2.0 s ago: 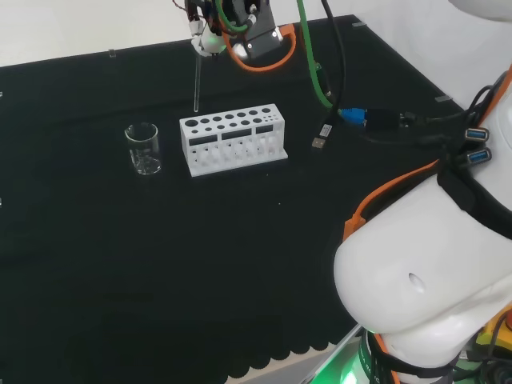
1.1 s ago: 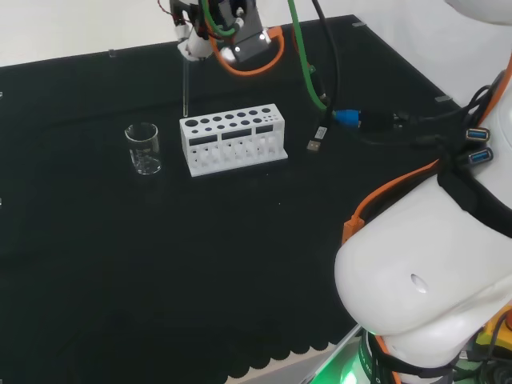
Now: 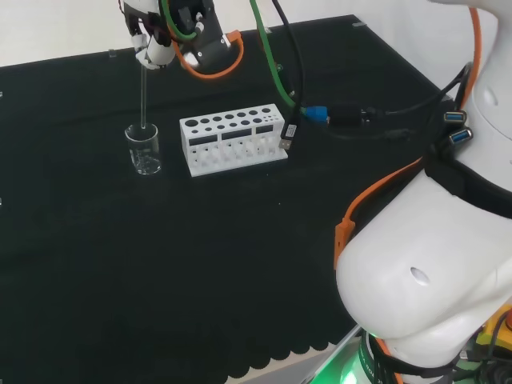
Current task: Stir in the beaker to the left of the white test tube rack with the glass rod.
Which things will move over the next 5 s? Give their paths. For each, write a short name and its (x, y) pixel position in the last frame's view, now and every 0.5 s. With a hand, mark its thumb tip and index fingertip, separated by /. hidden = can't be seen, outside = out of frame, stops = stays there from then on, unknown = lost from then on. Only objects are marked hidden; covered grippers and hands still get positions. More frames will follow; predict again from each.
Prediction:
glass rod: (143, 86) (135, 88) (139, 91) (143, 93) (143, 99) (142, 107) (141, 115) (144, 112) (149, 102) (153, 110) (137, 110)
robot hand: (150, 62)/(140, 56) (141, 65)/(131, 58) (145, 67)/(135, 61) (149, 69)/(139, 64) (150, 76)/(140, 70) (149, 84)/(139, 79) (148, 93)/(138, 88) (150, 89)/(141, 85) (155, 78)/(146, 74) (158, 86)/(150, 82) (142, 88)/(133, 82)

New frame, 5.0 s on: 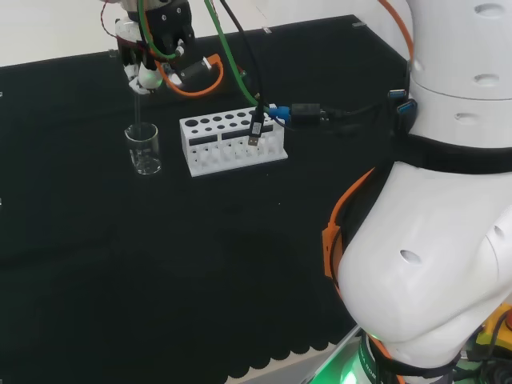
glass rod: (137, 110) (139, 104) (142, 100) (151, 106) (154, 112) (142, 110) (135, 110) (140, 112) (145, 113) (150, 114) (137, 116)
robot hand: (142, 88)/(133, 82) (144, 81)/(135, 76) (148, 77)/(138, 72) (157, 84)/(147, 78) (162, 90)/(153, 84) (147, 88)/(138, 82) (141, 88)/(131, 82) (145, 89)/(136, 84) (150, 90)/(140, 85) (154, 91)/(145, 86) (142, 94)/(132, 88)

